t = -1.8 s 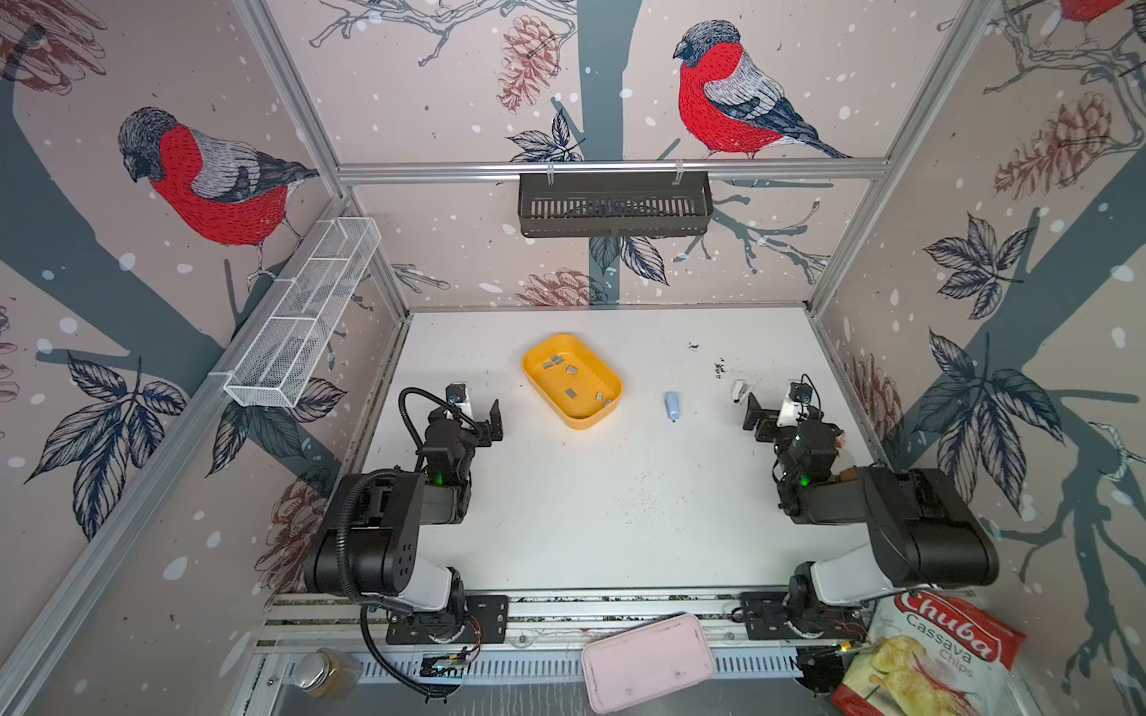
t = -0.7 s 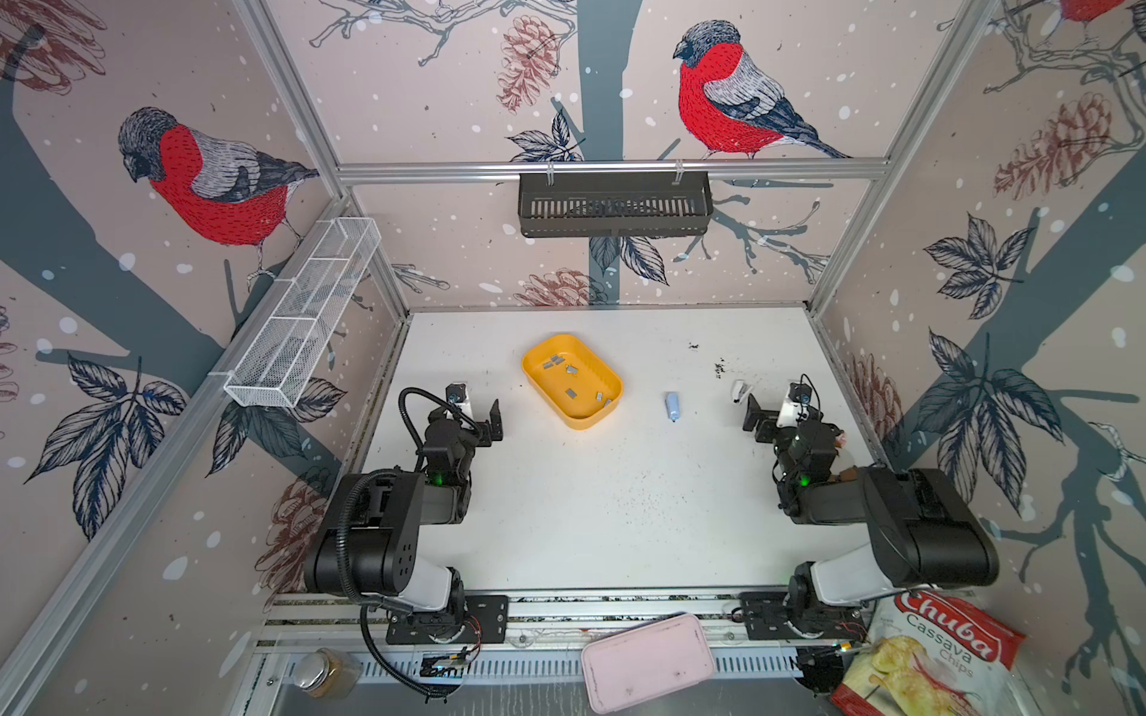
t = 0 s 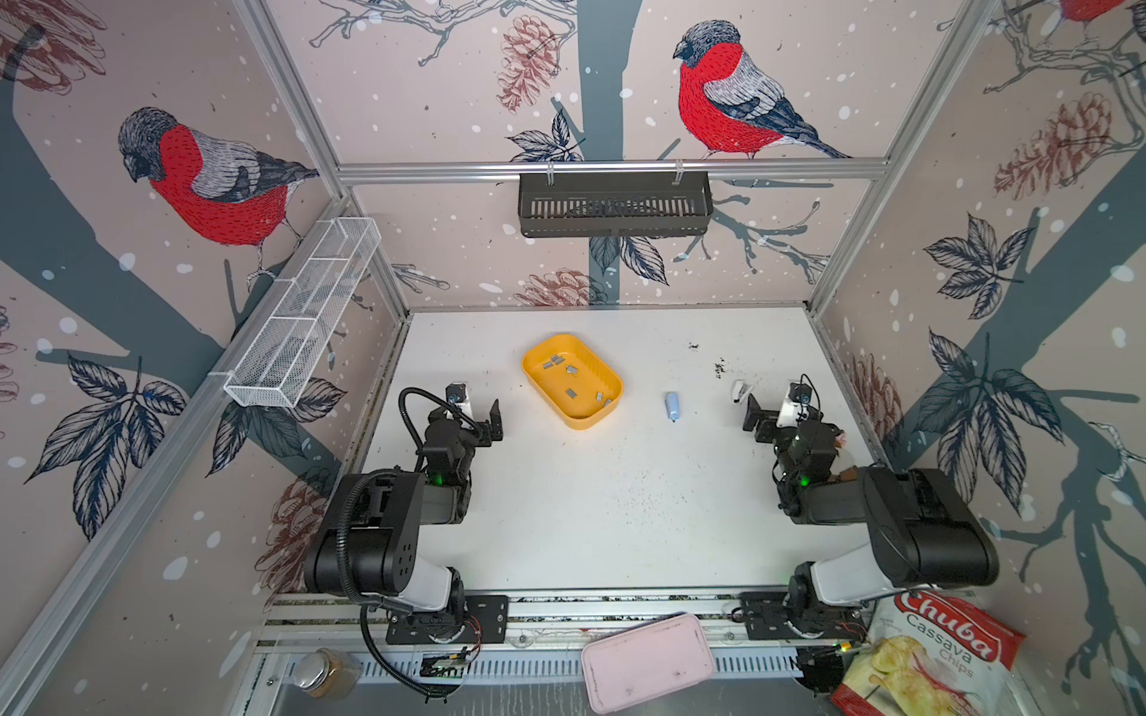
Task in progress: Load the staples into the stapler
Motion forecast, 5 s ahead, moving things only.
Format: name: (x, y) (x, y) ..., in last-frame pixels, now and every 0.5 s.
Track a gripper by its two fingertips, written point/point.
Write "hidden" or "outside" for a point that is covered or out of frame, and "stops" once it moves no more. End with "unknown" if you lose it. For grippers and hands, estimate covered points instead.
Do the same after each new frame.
robot's left gripper: (453, 402)/(496, 402) (453, 402)/(497, 403) (456, 379)/(502, 380) (525, 393)/(569, 400) (582, 410)/(624, 415) (631, 405)/(667, 407) (657, 399)/(687, 401) (663, 395)/(690, 397) (662, 394)/(686, 397) stops
robot's right gripper: (753, 395)/(796, 399) (758, 397)/(801, 401) (762, 381)/(808, 385) (757, 388)/(797, 395) (759, 411)/(799, 422) (753, 416)/(796, 418) (749, 432)/(791, 434) stops

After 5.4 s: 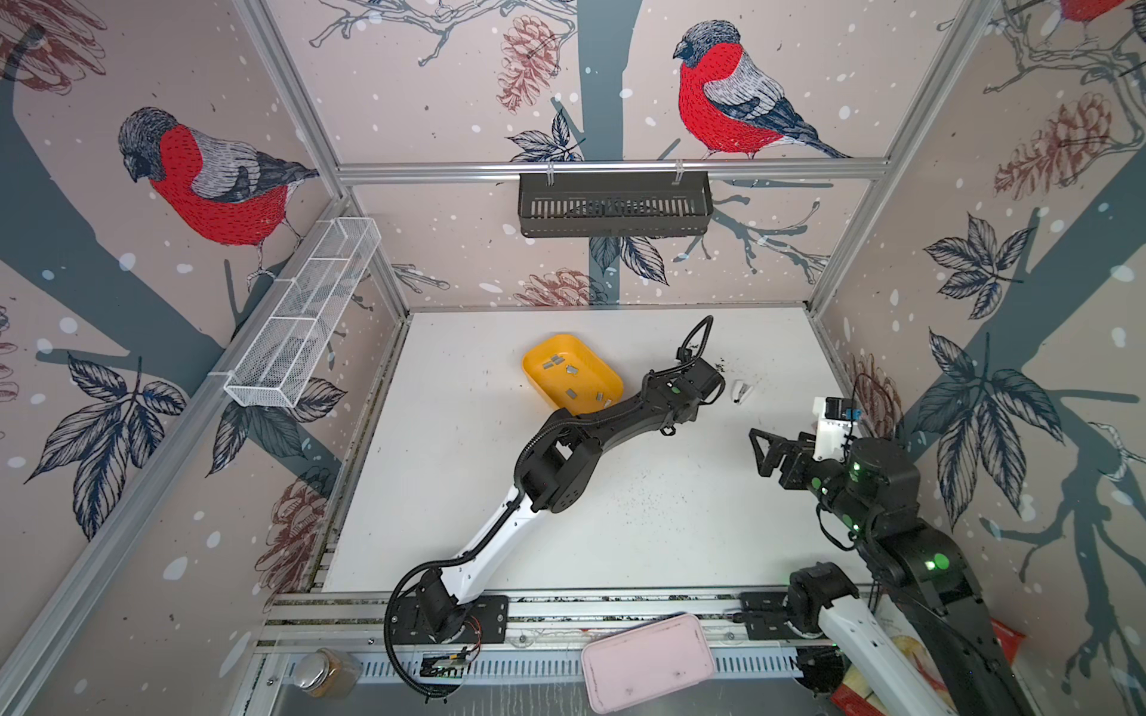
robot's left gripper: (666, 395)/(679, 398) (665, 395)/(680, 399) (666, 396)/(677, 398) (658, 409)/(669, 412) (647, 434)/(658, 441) (638, 467)/(647, 476) stops
robot's right gripper: (753, 434)/(795, 438) (753, 434)/(796, 438) (753, 434)/(795, 438) (750, 430)/(793, 434) (720, 431)/(753, 437) (663, 444)/(693, 445) (655, 456)/(682, 455) (652, 466)/(676, 463) (649, 469)/(673, 466) stops

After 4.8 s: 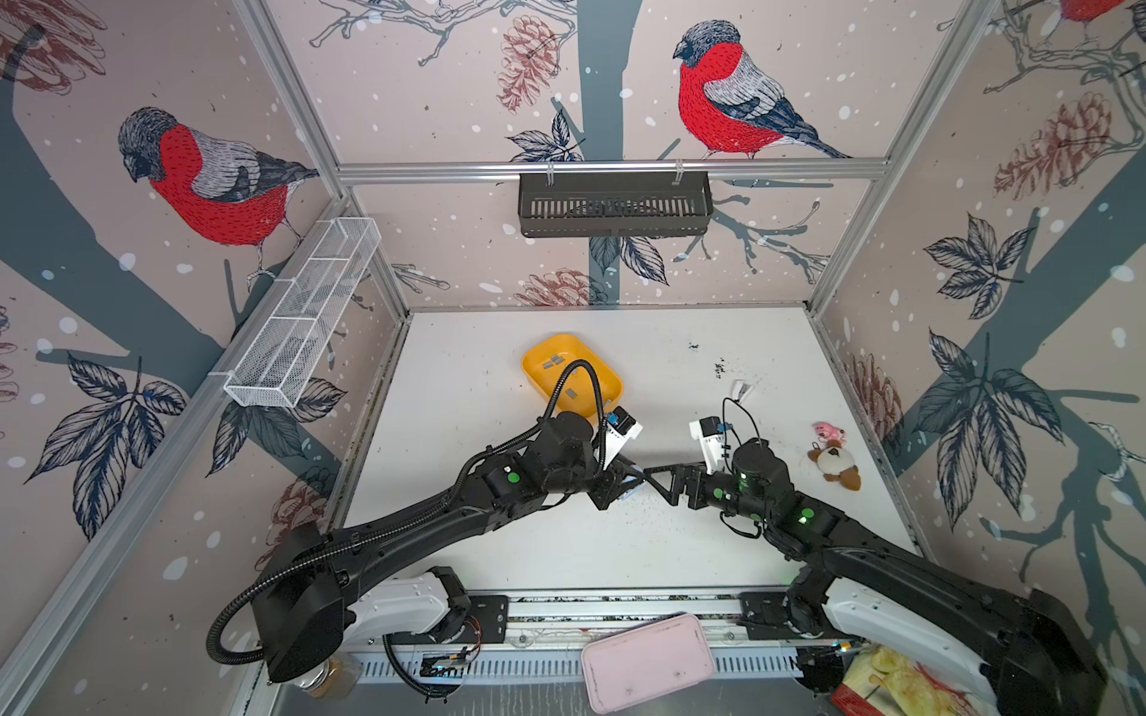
robot's left gripper: (635, 467)/(643, 477) (634, 466)/(642, 475) (634, 459)/(642, 469) (633, 459)/(641, 469) (635, 458)/(643, 468) (636, 460)/(644, 470) (636, 459)/(644, 469) (635, 457)/(643, 467) (635, 456)/(643, 466) (639, 449)/(647, 458) (628, 444)/(635, 454)

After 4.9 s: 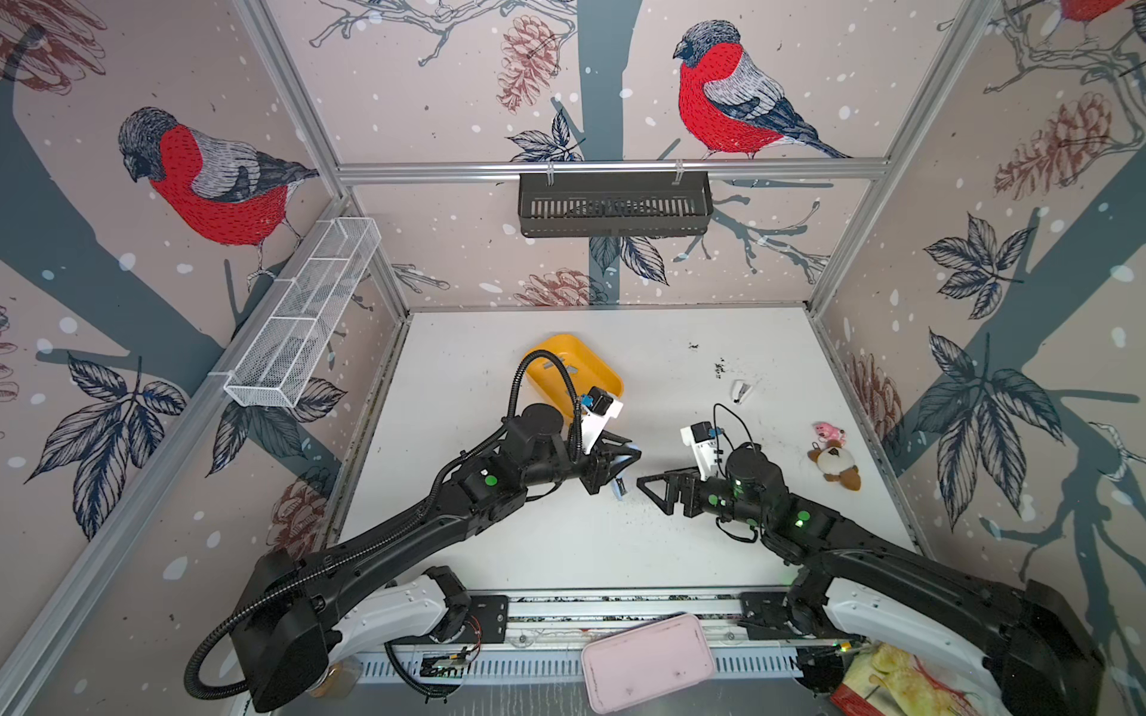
robot's left gripper: (632, 445)/(639, 454) (625, 441)/(631, 449) (631, 446)/(635, 453) (632, 449)/(635, 456) (631, 452)/(633, 458) (630, 448)/(633, 459) (588, 431)/(613, 458) (553, 438)/(584, 466) (527, 448)/(558, 483) (514, 443)/(548, 473) (512, 441)/(548, 467)
robot's right gripper: (640, 481)/(663, 475) (638, 491)/(648, 473) (633, 489)/(636, 468) (624, 489)/(624, 470) (615, 482)/(616, 469) (614, 477)/(615, 471) (622, 482)/(628, 478) (617, 488)/(625, 484) (597, 482)/(606, 478) (591, 477)/(599, 474) (589, 477)/(598, 473)

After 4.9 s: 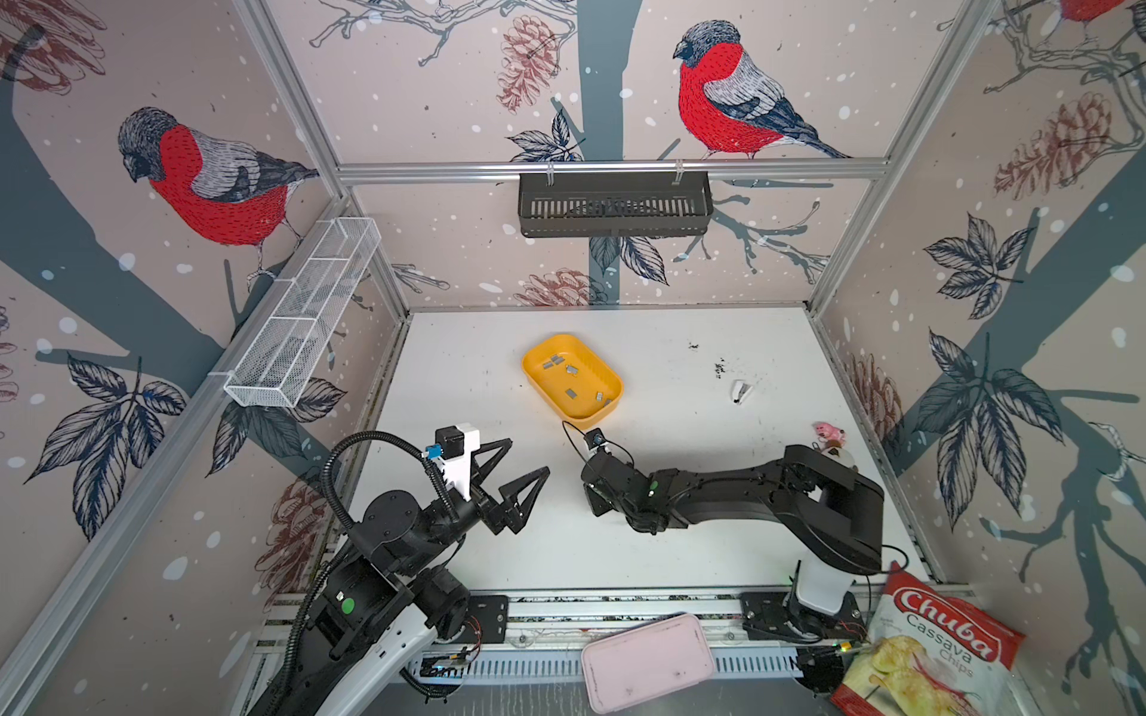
small white stapler: (740, 390) (740, 390) (740, 390) (740, 390) (740, 390) (740, 390) (740, 390) (735, 393) (723, 401) (711, 409) (691, 429)
robot's left gripper: (512, 441)/(548, 467) (514, 441)/(550, 466) (525, 442)/(562, 464) (537, 448)/(571, 472) (544, 450)/(576, 475) (547, 452)/(578, 478) (545, 451)/(577, 478) (544, 450)/(576, 475) (545, 449)/(578, 474) (555, 446)/(588, 464) (585, 451)/(613, 461)
robot's right gripper: (589, 477)/(597, 474) (587, 480)/(599, 474) (595, 480)/(616, 470) (670, 421)/(694, 421) (751, 389)/(770, 400) (759, 384)/(772, 392) (754, 380)/(764, 386) (751, 385)/(759, 390) (753, 390)/(755, 391) (739, 398)/(741, 398) (703, 419)/(704, 419)

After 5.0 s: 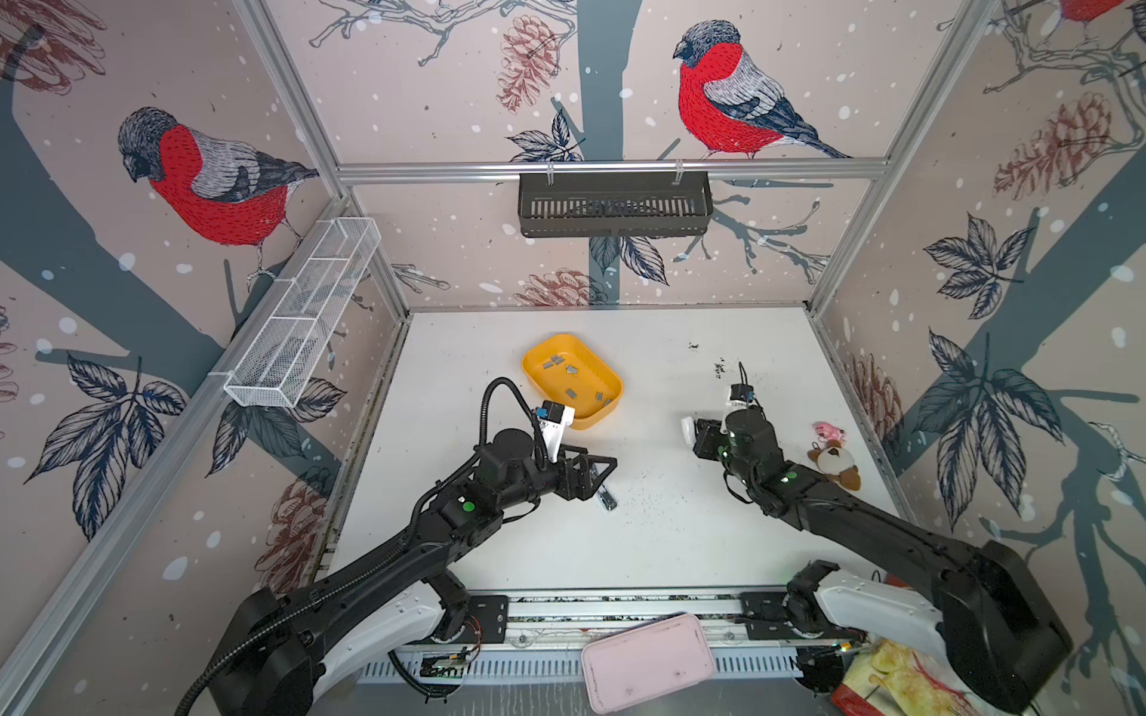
small white stapler: (689, 431) (669, 445) (658, 450) (654, 451) (654, 451) (649, 452) (641, 460) stops
robot's left gripper: (587, 451)/(615, 462) (617, 446)/(643, 451) (639, 448)/(659, 452) (648, 447)/(662, 449) (651, 447)/(658, 448) (642, 443)/(650, 448) (640, 454)/(648, 464) stops
robot's right gripper: (700, 421)/(701, 421) (674, 437)/(675, 437) (666, 439)/(668, 439) (662, 441)/(663, 441) (659, 440)/(666, 441) (676, 433)/(687, 435) (661, 442)/(681, 445) (652, 449)/(673, 452) (657, 448)/(680, 454) (664, 438)/(683, 444) (650, 446)/(668, 450)

